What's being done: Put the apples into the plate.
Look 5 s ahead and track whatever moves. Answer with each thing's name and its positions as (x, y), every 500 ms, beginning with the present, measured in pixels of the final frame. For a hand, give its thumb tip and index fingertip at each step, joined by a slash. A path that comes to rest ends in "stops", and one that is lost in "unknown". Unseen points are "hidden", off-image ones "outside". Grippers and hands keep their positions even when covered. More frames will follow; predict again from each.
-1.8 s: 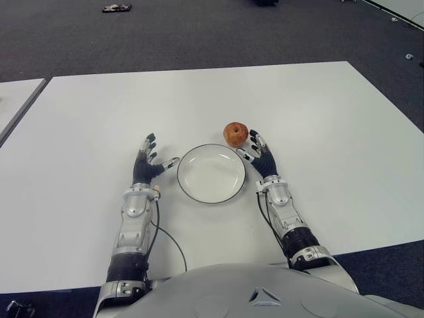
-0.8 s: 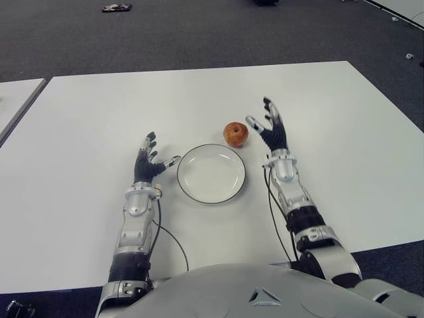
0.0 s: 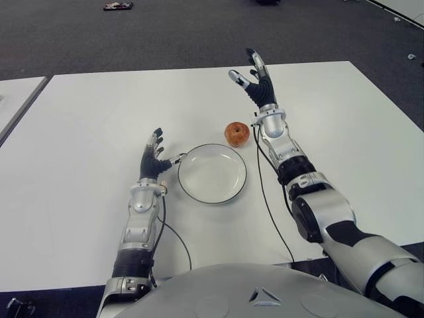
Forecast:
right robot hand: (230, 72)/(248, 49) (216, 89)/(232, 63) (202, 105)/(216, 77) (203, 115)/(216, 86) (212, 120)/(226, 92) (222, 125)/(237, 98) (223, 126)/(239, 99) (223, 129)/(238, 102) (221, 132)/(235, 105) (219, 136)/(232, 109) (218, 139)/(230, 112)

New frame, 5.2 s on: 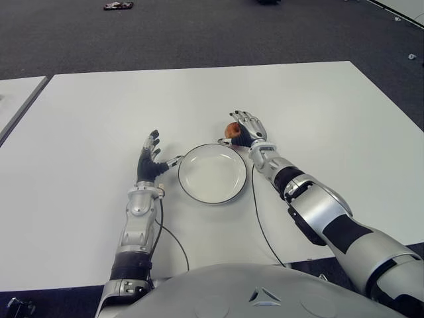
red apple: (237, 134) (237, 134) (237, 134) (237, 134) (237, 134) (237, 134) (238, 134) (238, 135) (238, 135) (238, 135) (240, 125)
right robot hand: (218, 140)/(230, 114) (218, 141)/(230, 114) (219, 142)/(231, 115) (221, 142)/(231, 116) (222, 142)/(232, 116) (223, 142)/(232, 117) (223, 141)/(232, 121) (224, 141)/(233, 123) (224, 141)/(233, 123) (224, 141)/(234, 123) (223, 129)/(236, 112)

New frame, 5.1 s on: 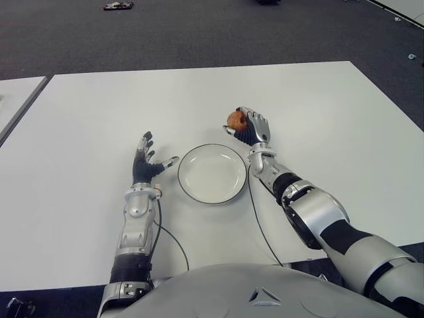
red apple: (240, 123) (240, 109) (239, 96) (231, 113) (222, 137) (217, 153) (215, 163) (213, 173) (213, 173) (215, 166) (217, 157)
right robot hand: (223, 127)/(237, 109) (222, 113)/(237, 93) (220, 100)/(238, 77) (215, 122)/(226, 93) (209, 153)/(212, 117) (206, 171)/(204, 134) (206, 182)/(201, 147) (205, 193)/(197, 160) (205, 193)/(197, 161) (205, 186)/(200, 153) (207, 175)/(203, 142)

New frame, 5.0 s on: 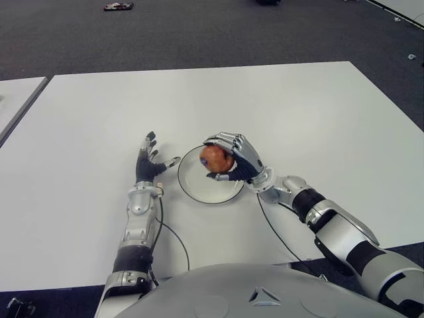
red apple: (217, 158) (216, 155) (214, 157) (209, 156) stops
right robot hand: (207, 176)/(203, 142) (205, 170)/(203, 140) (205, 172)/(201, 141) (204, 175)/(198, 136) (205, 179)/(198, 140) (213, 156)/(214, 113) (228, 123)/(241, 74) (244, 100)/(269, 49) (247, 99)/(272, 49) stops

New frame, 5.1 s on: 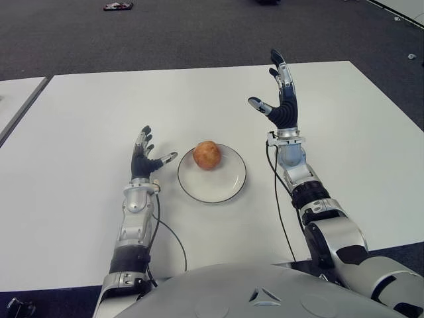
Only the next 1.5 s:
right robot hand: (248, 100)/(273, 50) (246, 108)/(270, 79) (244, 129)/(260, 116) (245, 128)/(262, 116)

